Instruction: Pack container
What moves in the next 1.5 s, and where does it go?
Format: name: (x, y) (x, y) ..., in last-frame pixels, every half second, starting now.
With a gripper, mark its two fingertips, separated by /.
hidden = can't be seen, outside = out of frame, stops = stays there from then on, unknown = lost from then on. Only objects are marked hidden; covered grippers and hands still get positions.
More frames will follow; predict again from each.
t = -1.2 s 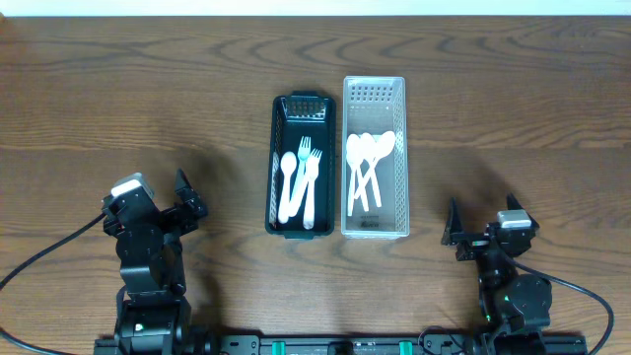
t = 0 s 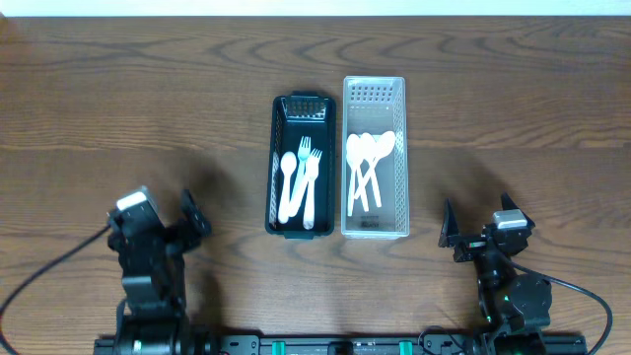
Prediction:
robot's left gripper: (136, 211)/(185, 191) (158, 200)/(214, 199) (168, 200)/(221, 200) (169, 200)/(221, 200)

